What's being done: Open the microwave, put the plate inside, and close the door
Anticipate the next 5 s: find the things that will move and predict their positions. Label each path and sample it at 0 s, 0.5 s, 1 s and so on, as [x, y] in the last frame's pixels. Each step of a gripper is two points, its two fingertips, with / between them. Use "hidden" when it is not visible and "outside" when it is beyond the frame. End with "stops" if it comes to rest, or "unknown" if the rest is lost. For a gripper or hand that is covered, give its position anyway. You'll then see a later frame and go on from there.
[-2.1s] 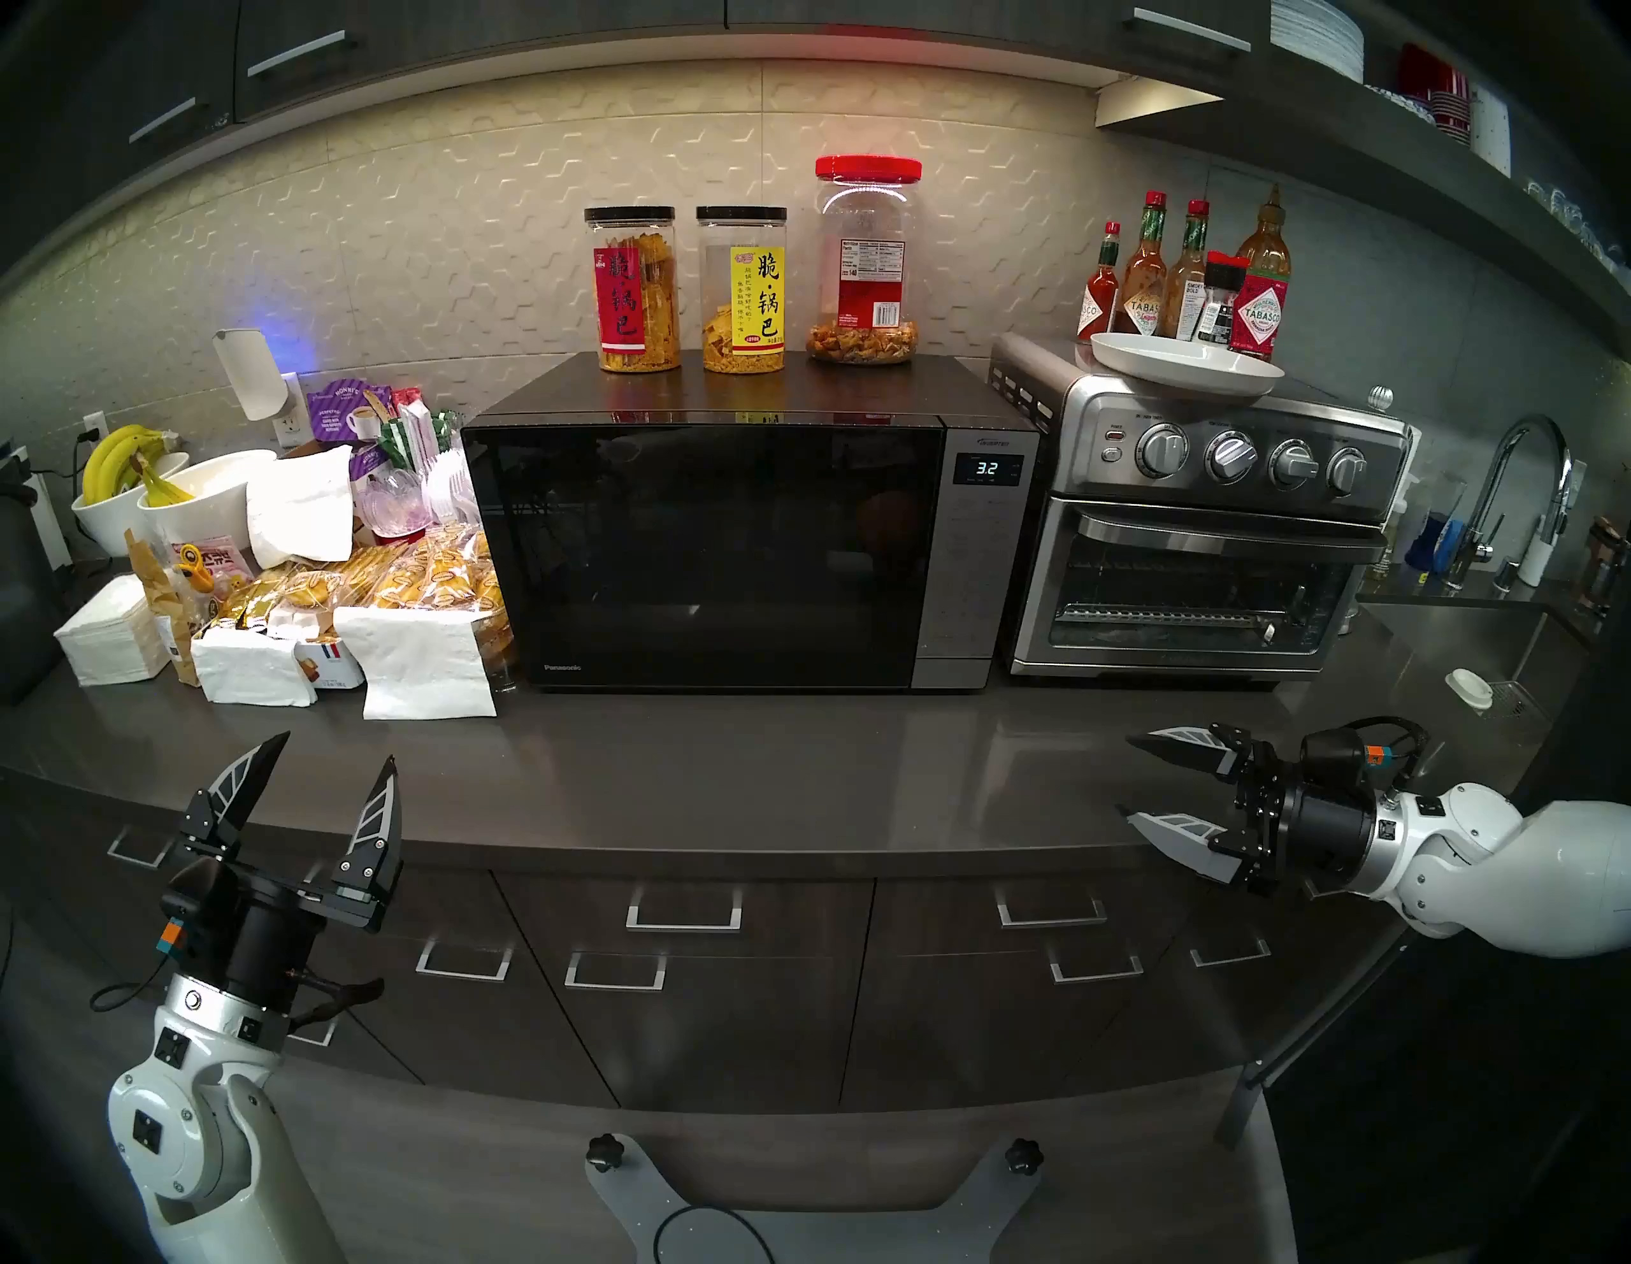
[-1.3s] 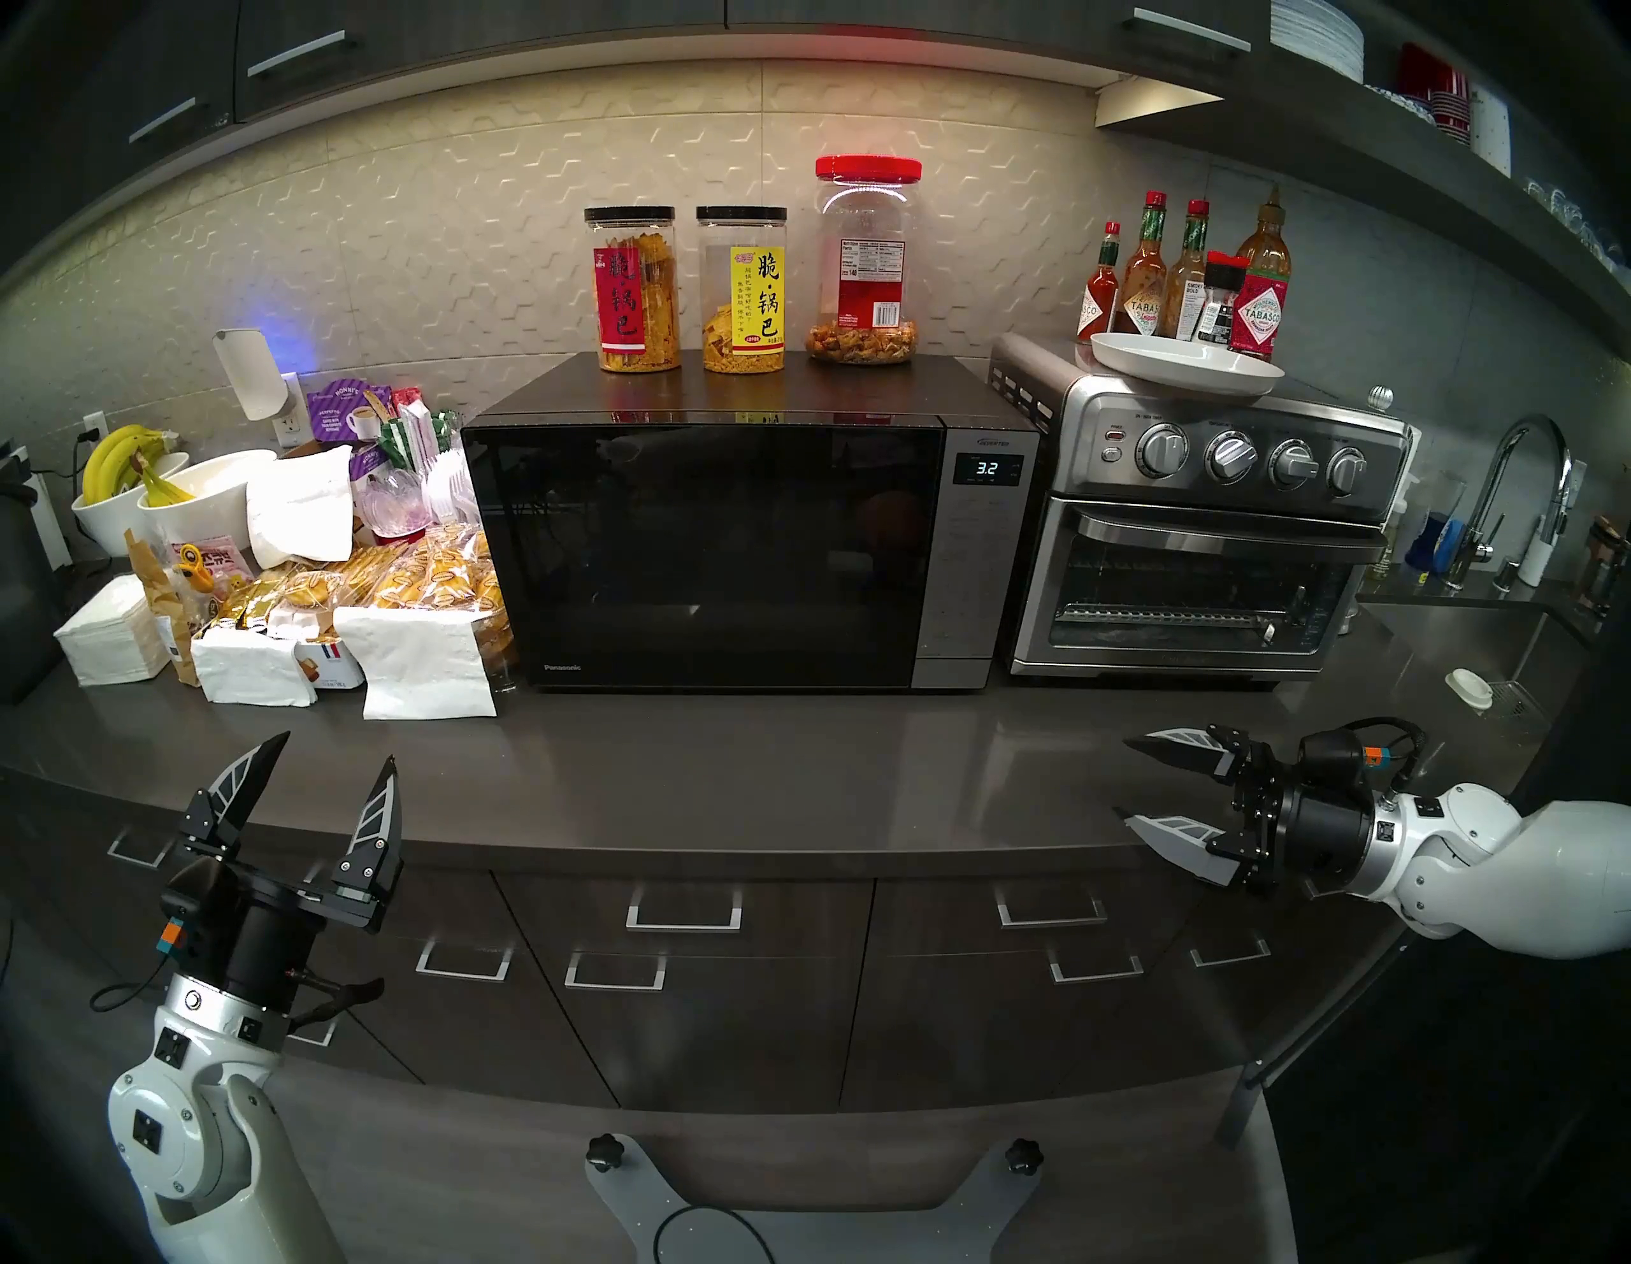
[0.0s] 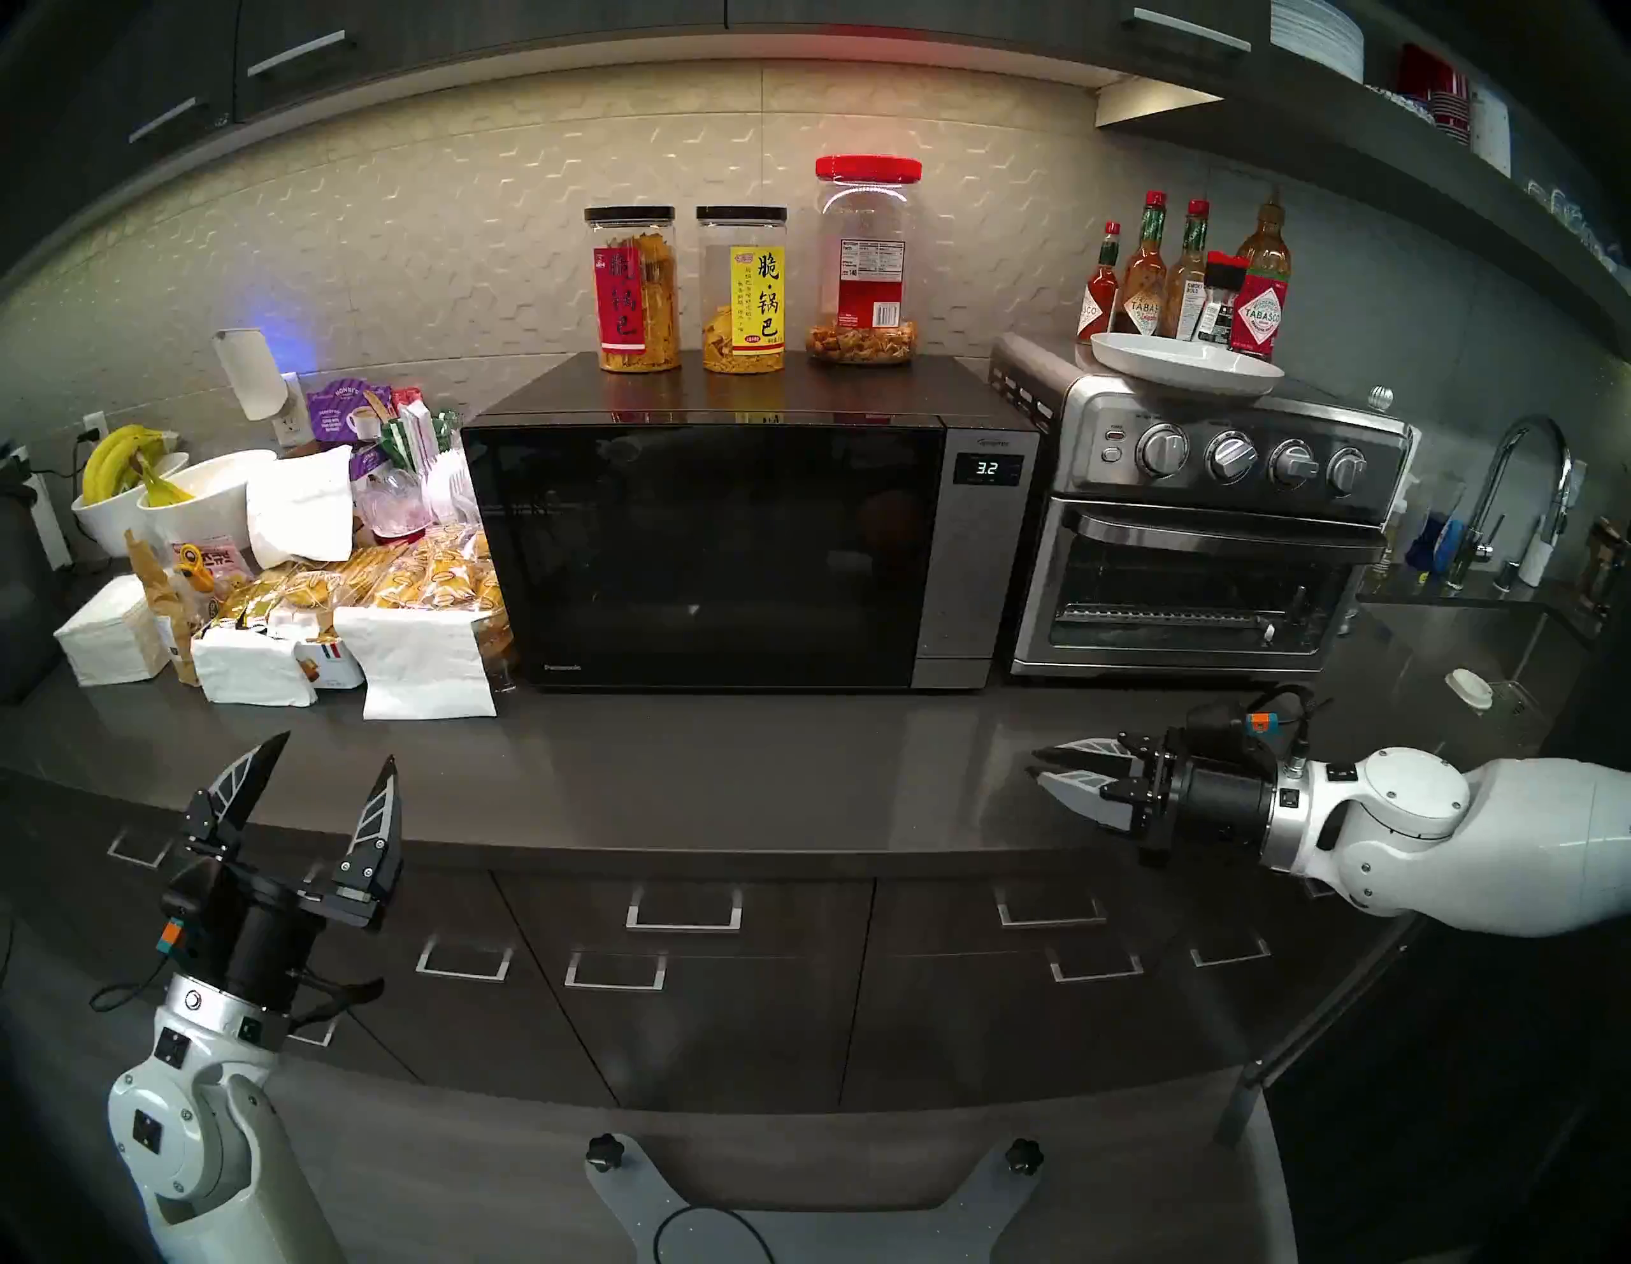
right gripper: [1032, 752]/[1029, 770] [997, 740]/[996, 748] [979, 732]/[979, 737] [969, 723]/[969, 728] [963, 708]/[963, 714] [958, 694]/[958, 699] [954, 685]/[954, 690] stops

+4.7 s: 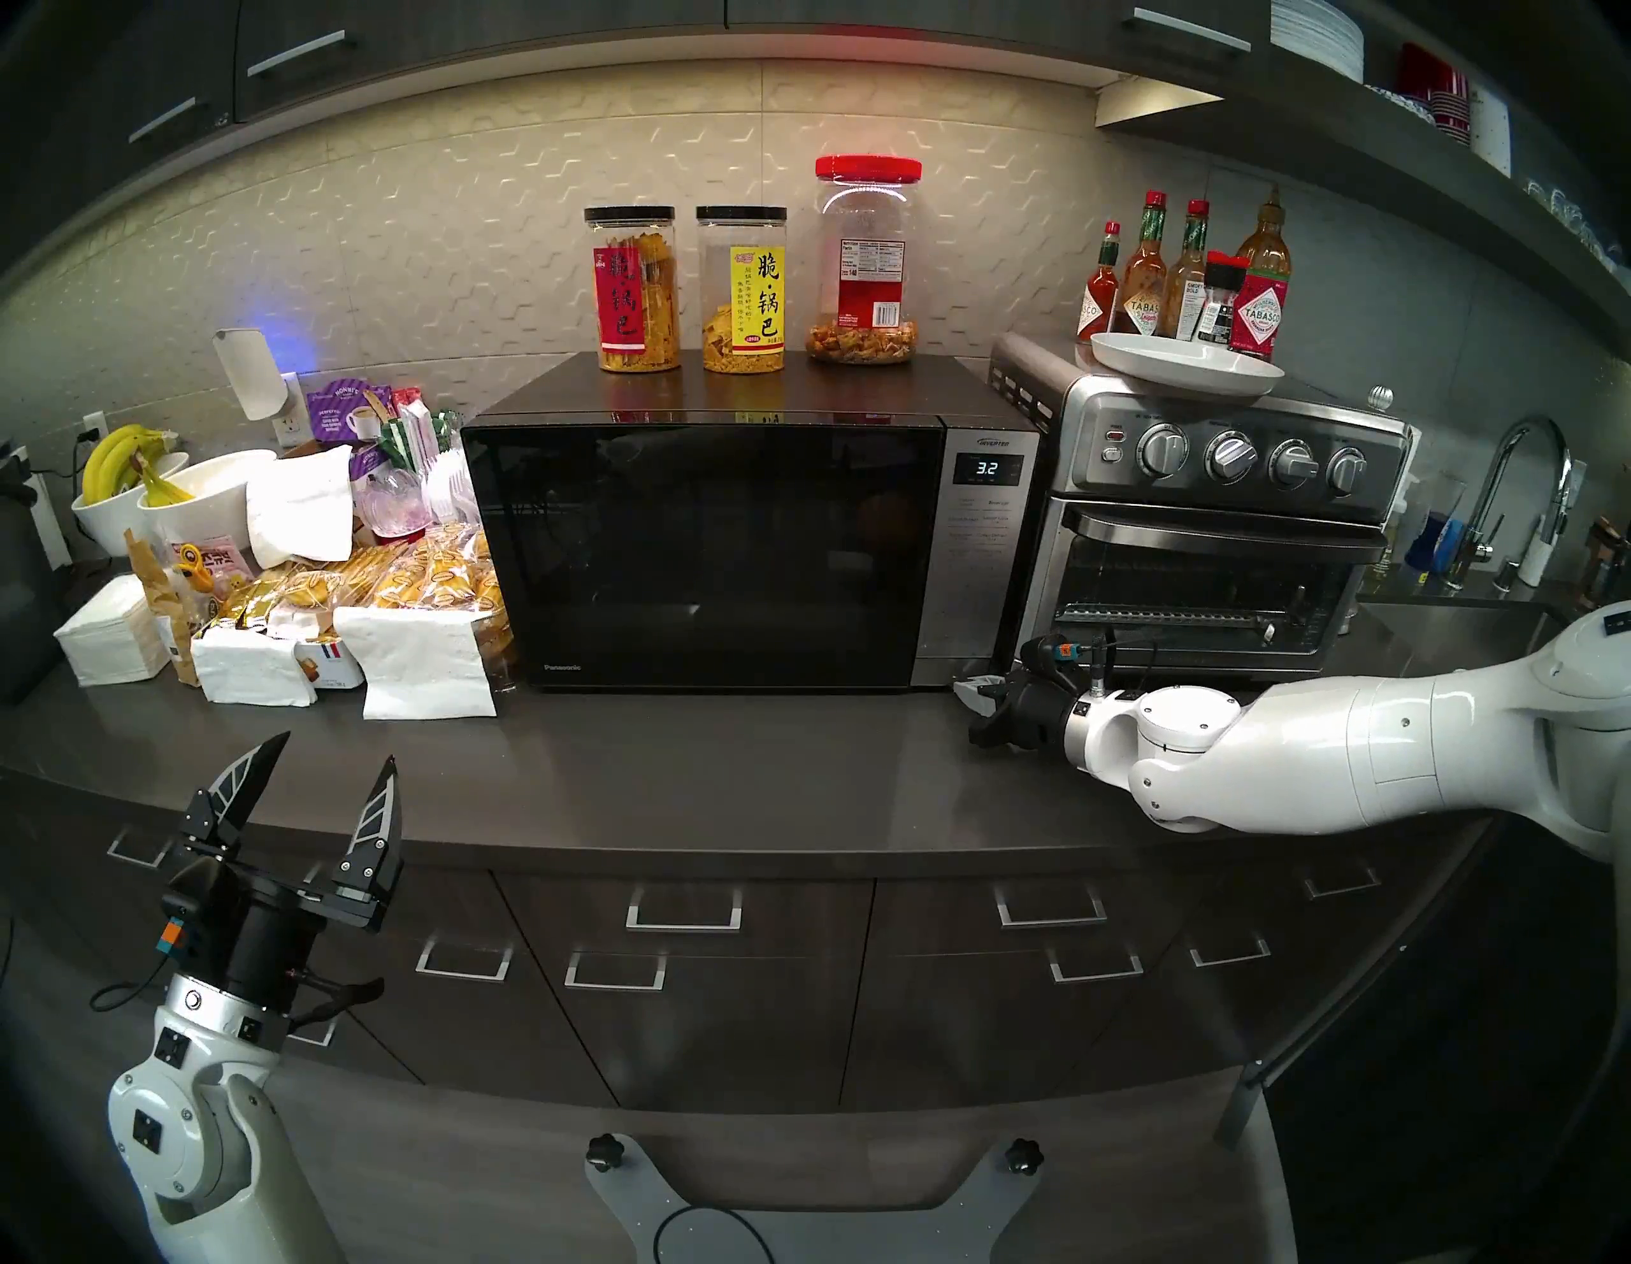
black microwave door: [711, 556] [711, 556] [711, 556] [711, 568] [708, 591] [700, 611] [698, 614] [698, 614] [698, 614] [696, 619] [685, 632]
right gripper: [951, 678]/[951, 683] [950, 678]/[950, 683] [949, 678]/[949, 683] [947, 675]/[947, 680] [941, 673]/[941, 678] [942, 671]/[942, 676] [935, 671]/[935, 676] [925, 673]/[925, 678] [902, 673]/[902, 678] [884, 703]/[884, 711] [862, 727]/[862, 735]

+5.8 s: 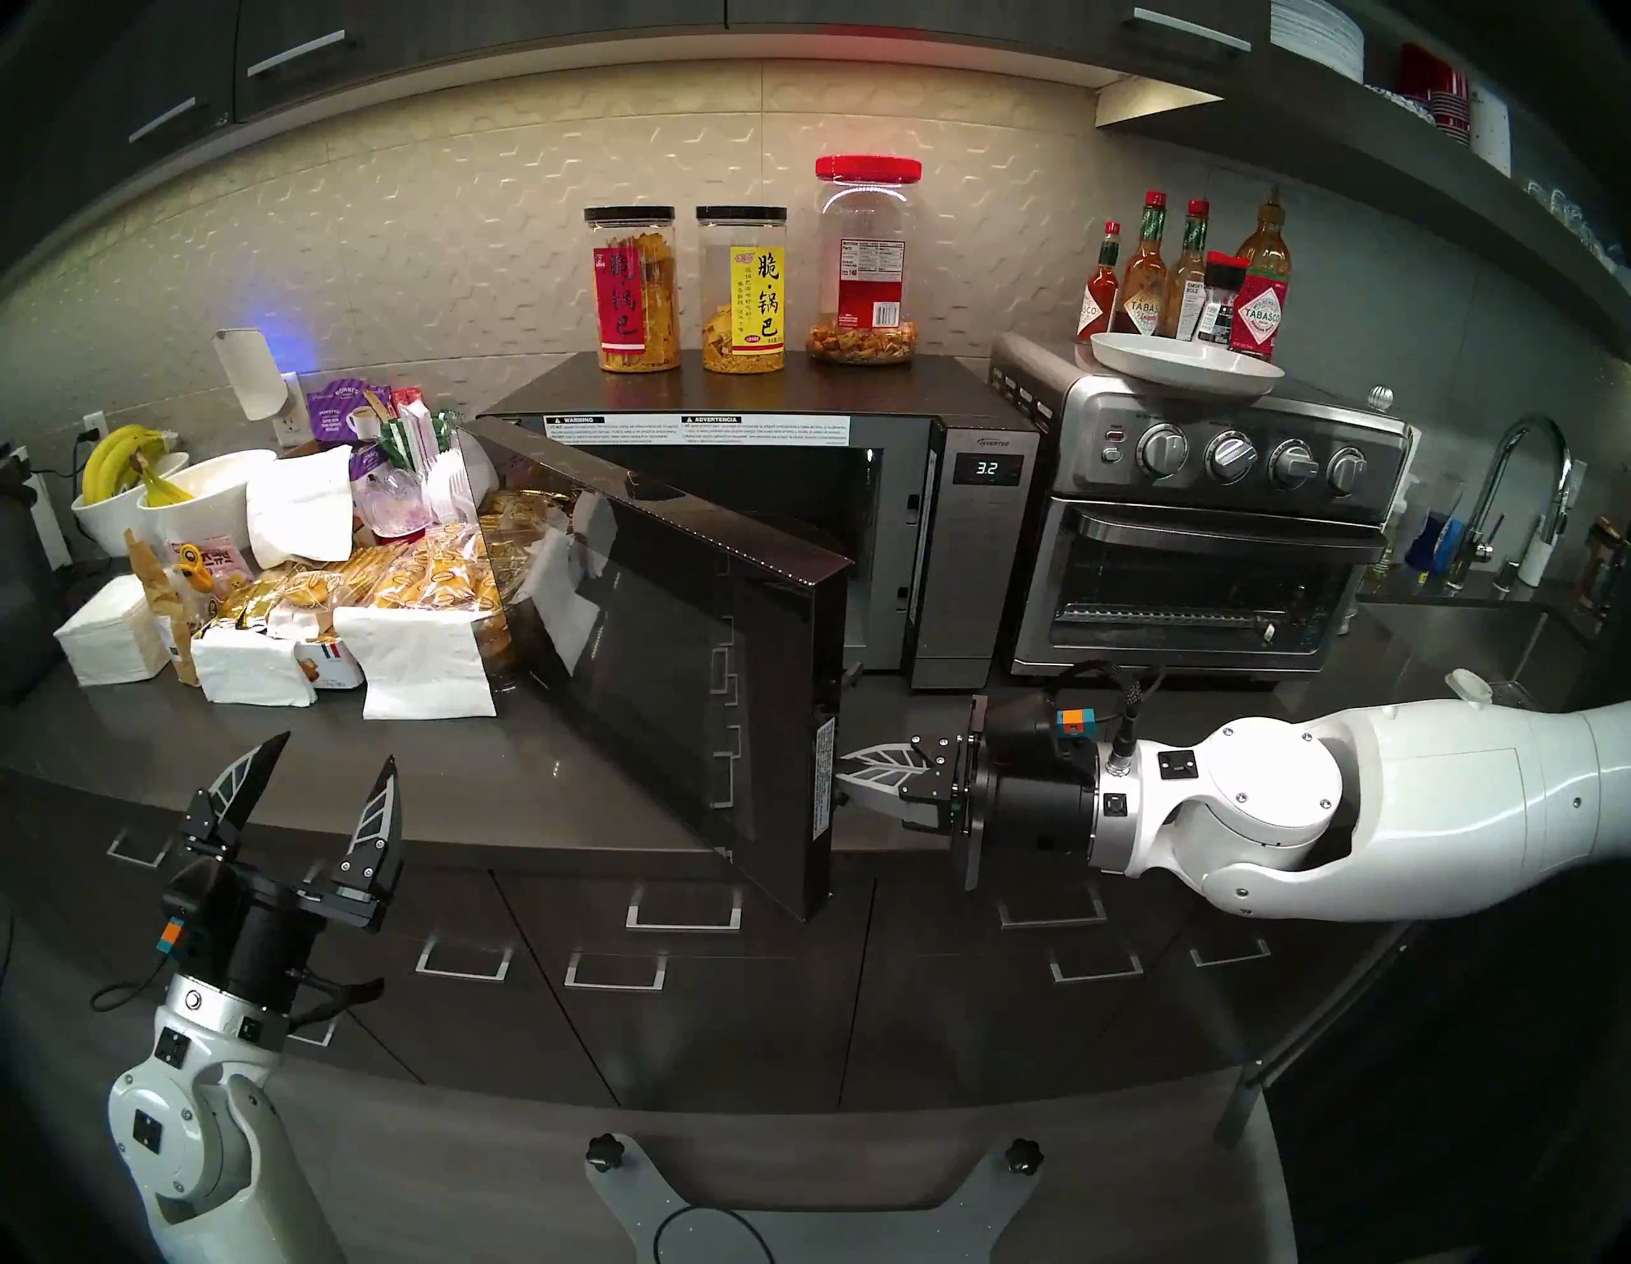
black microwave door: [668, 652] [636, 672] [596, 691] [584, 697] [624, 678] [665, 653] [682, 638] [687, 633] [690, 631] [674, 645] [619, 680]
right gripper: [826, 764]/[826, 775] [777, 803]/[777, 817] [707, 874]/[707, 888] [644, 945]/[641, 960] [666, 937]/[661, 970] [761, 859]/[754, 887] [836, 793]/[832, 816] [856, 745]/[854, 761] [858, 705]/[858, 715] [786, 713]/[786, 723] [712, 775]/[712, 787]

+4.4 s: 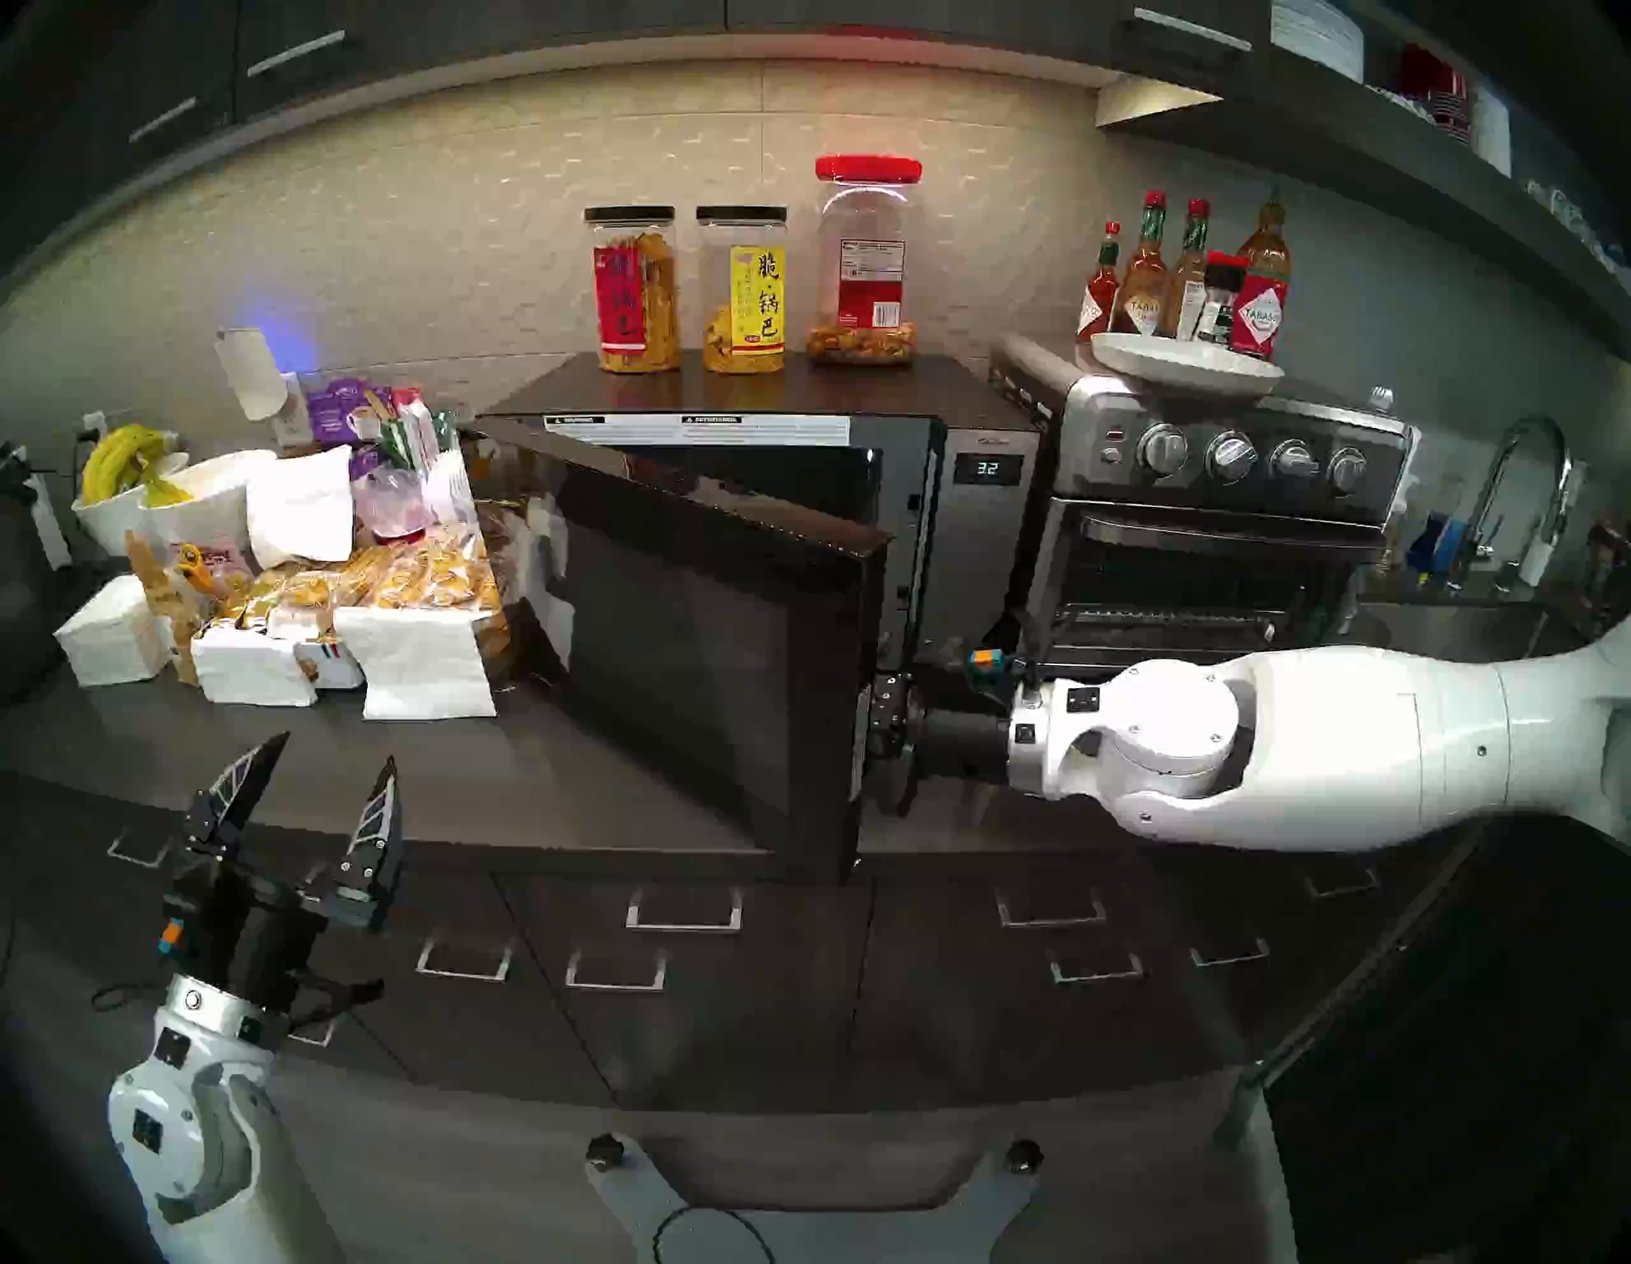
black microwave door: [686, 637] [629, 675] [579, 701] [522, 717] [447, 730] [400, 734] stops
right gripper: [803, 701]/[803, 711] [721, 762]/[721, 772] [675, 828]/[673, 849] [610, 869]/[603, 893] [526, 915]/[516, 943] [467, 936]/[454, 964] [443, 940]/[431, 968] [543, 885]/[535, 911] [689, 826]/[685, 842] [830, 742]/[827, 753] [945, 690]/[937, 710]

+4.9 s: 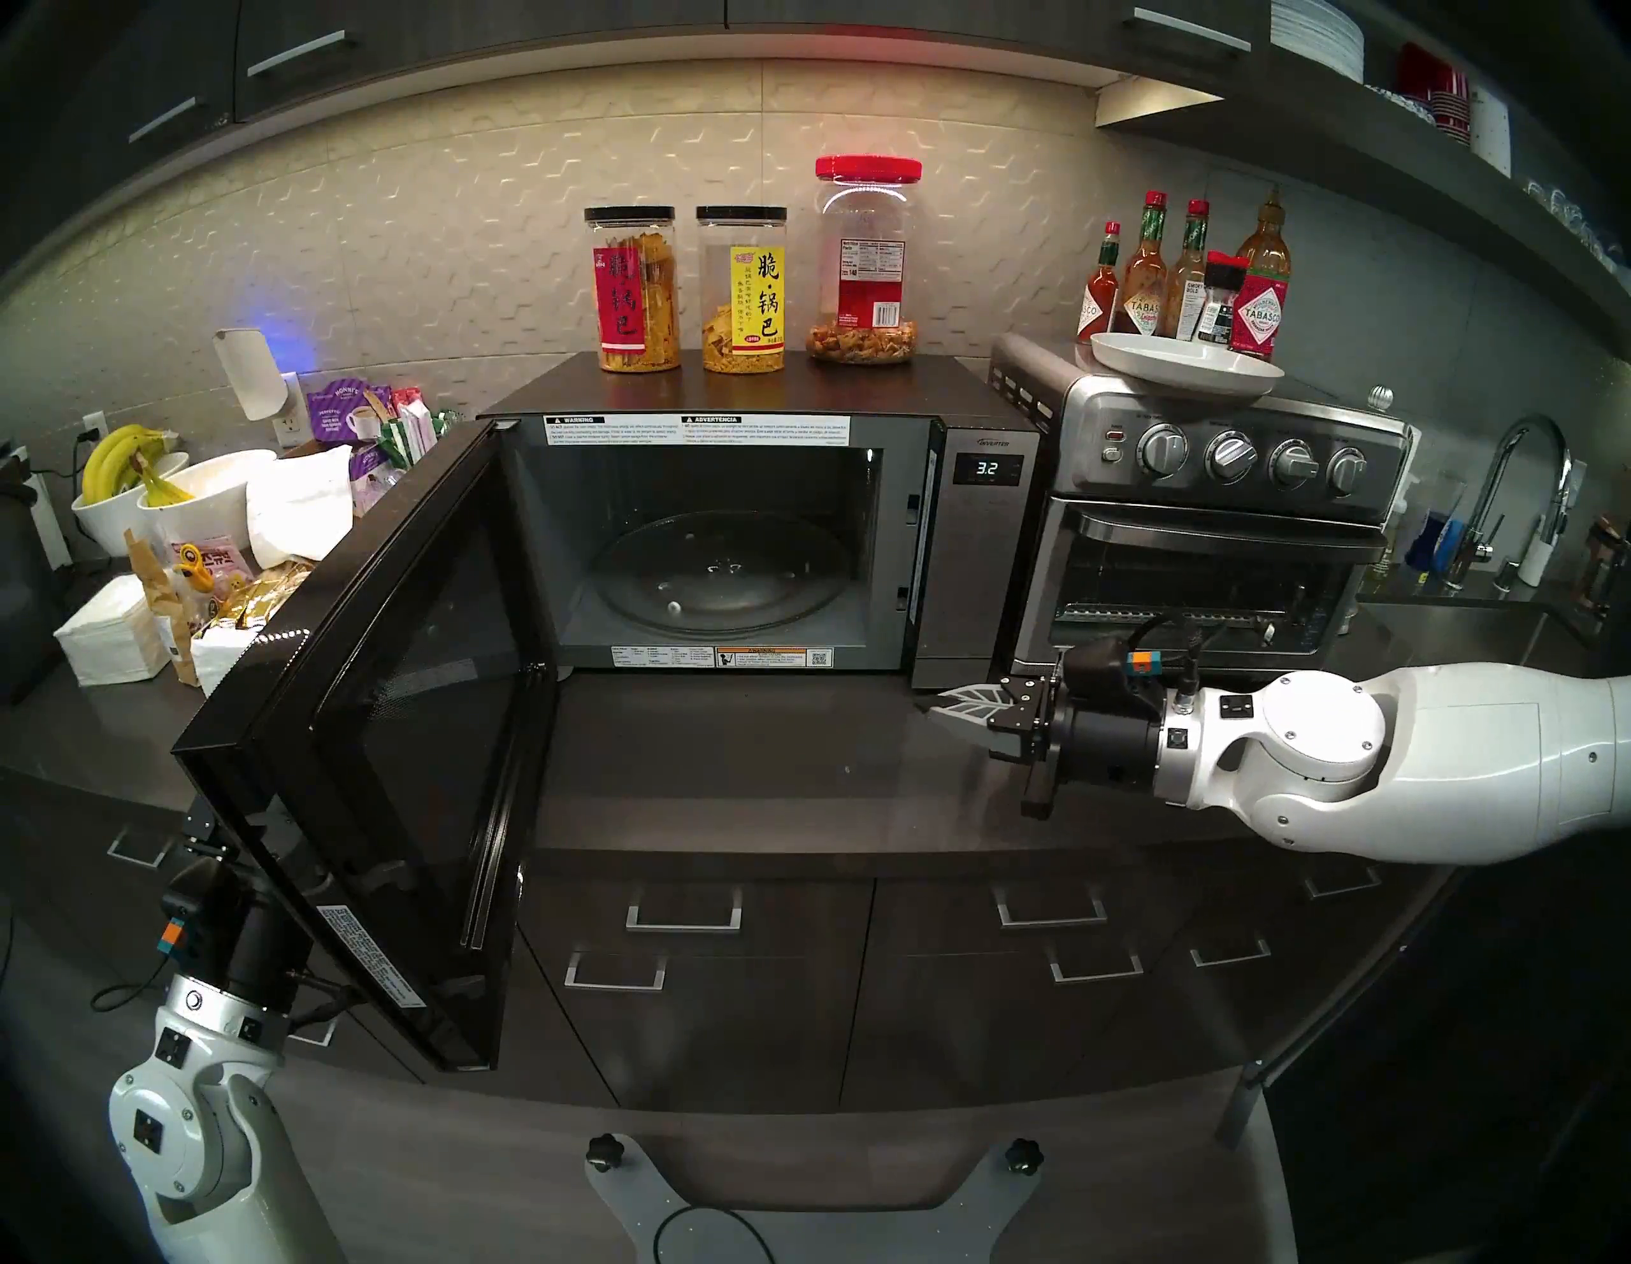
right gripper: [928, 693]/[922, 706] [1014, 678]/[995, 729] [1096, 648]/[1066, 730] [1150, 574]/[1124, 656] [1177, 535]/[1156, 609] [1189, 534]/[1167, 598] [1198, 533]/[1175, 589] [1198, 523]/[1178, 579] [1204, 490]/[1187, 542] [1225, 443]/[1213, 478] [1249, 389]/[1241, 410]

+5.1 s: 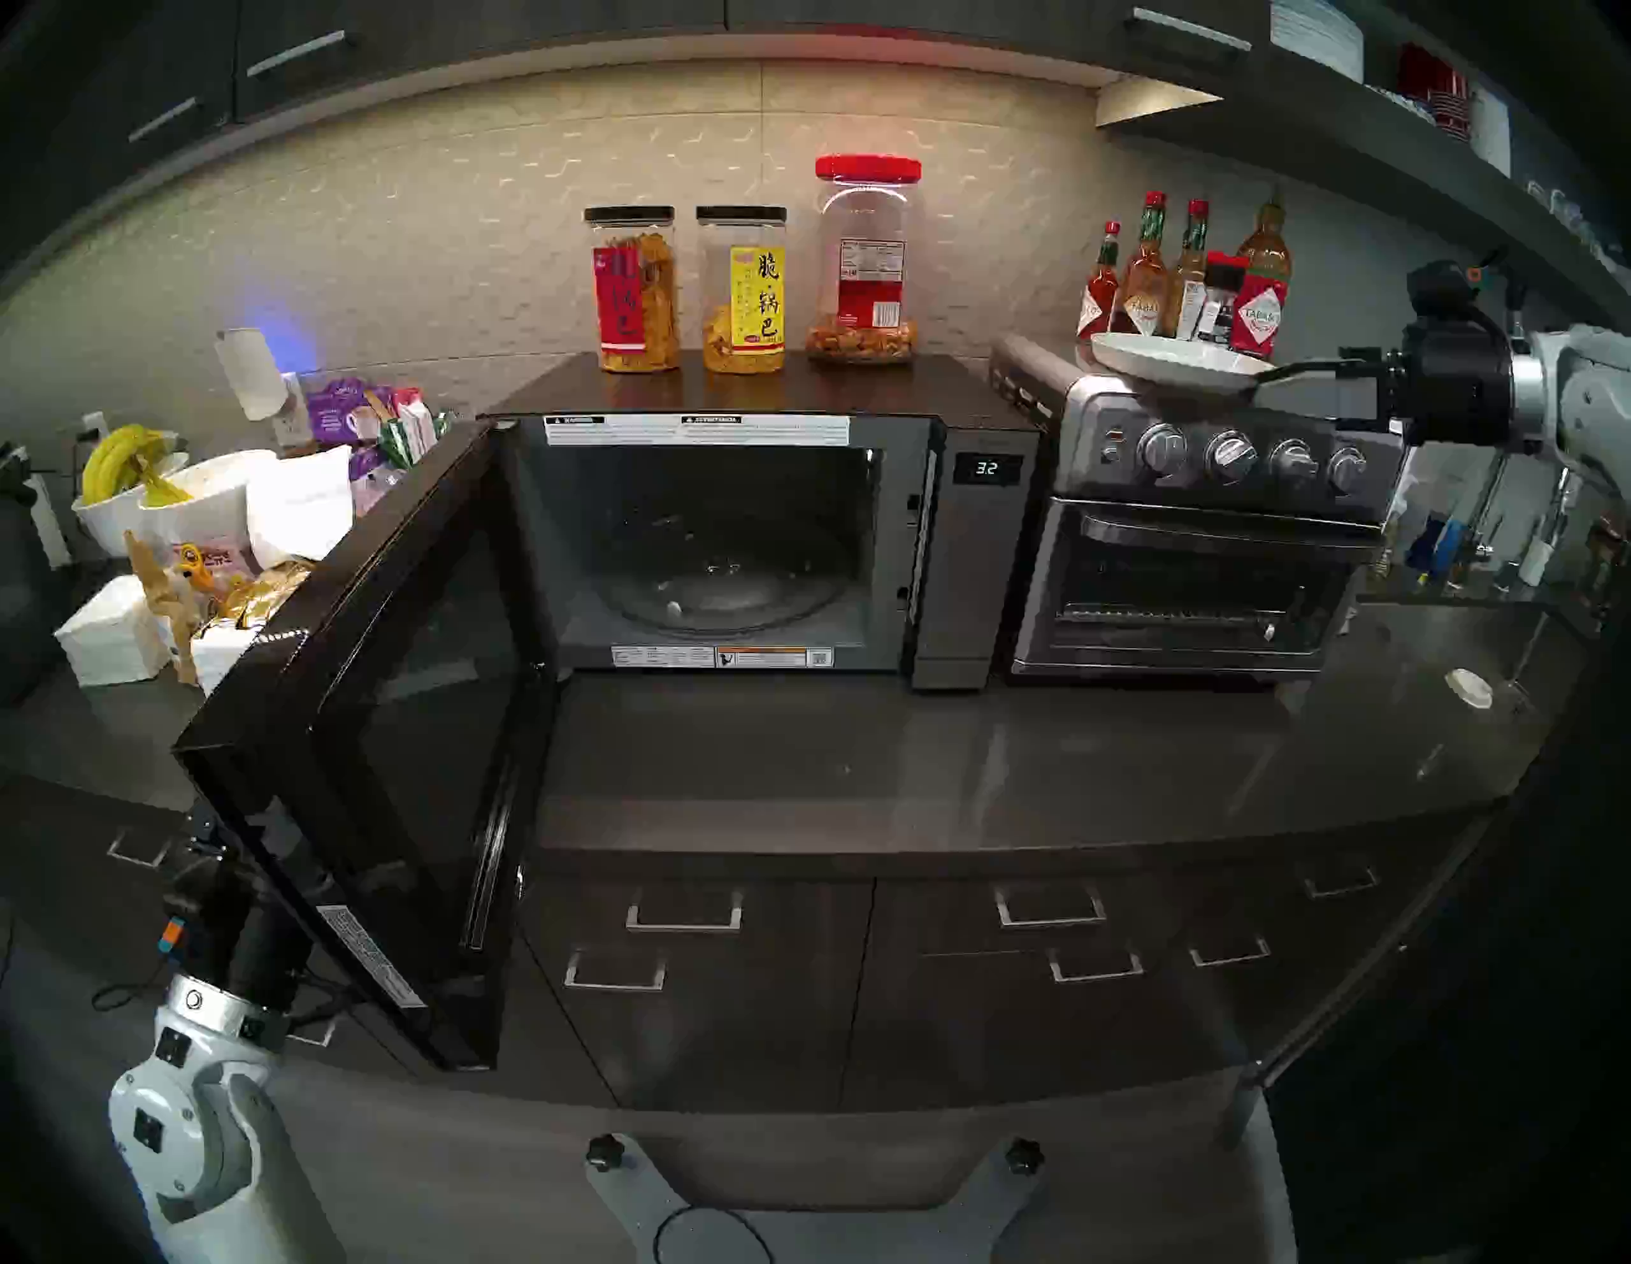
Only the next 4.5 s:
right gripper: [1254, 377]/[1246, 398] [1236, 357]/[1223, 369] [1228, 342]/[1208, 354] [1224, 346]/[1204, 365] [1220, 345]/[1197, 370] [1214, 340]/[1191, 361] [1206, 345]/[1181, 367] [1199, 346]/[1173, 368] [1193, 344]/[1165, 374] [1195, 352]/[1167, 389]

